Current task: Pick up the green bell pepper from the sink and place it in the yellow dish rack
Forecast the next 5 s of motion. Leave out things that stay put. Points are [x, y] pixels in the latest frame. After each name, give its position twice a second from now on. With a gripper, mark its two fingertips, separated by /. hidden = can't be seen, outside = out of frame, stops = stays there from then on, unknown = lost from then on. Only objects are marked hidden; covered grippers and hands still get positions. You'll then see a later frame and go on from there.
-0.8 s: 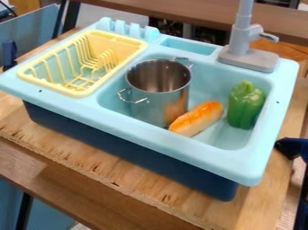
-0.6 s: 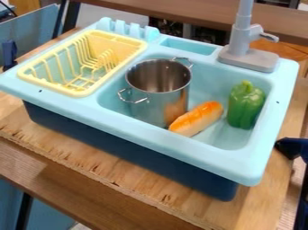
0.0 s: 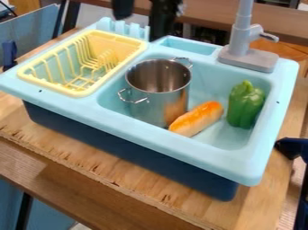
green bell pepper: [245, 105] [245, 105] [245, 105] [245, 105] [245, 105] [245, 105] [245, 105] [245, 105] [240, 89] [208, 50] [125, 25]
black robot gripper: [122, 18]/[154, 40] [151, 44]/[181, 58] [178, 41]/[209, 56] [203, 41]/[235, 57] [215, 65]/[246, 82] [218, 75]/[248, 90] [231, 77]/[248, 88] [236, 81]/[246, 87] [231, 68]/[239, 70] [196, 26]/[203, 28] [113, 0]/[119, 1]

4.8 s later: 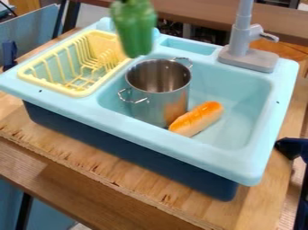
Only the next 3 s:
green bell pepper: [134, 26] [111, 22] [99, 24] [103, 35] [112, 45] [115, 51] [115, 52]
black robot gripper: [121, 0]/[127, 2] [100, 0]/[107, 1] [89, 4]/[96, 4] [91, 14]/[98, 15] [101, 23]/[107, 24] [107, 33]/[113, 34] [108, 36]/[121, 38]

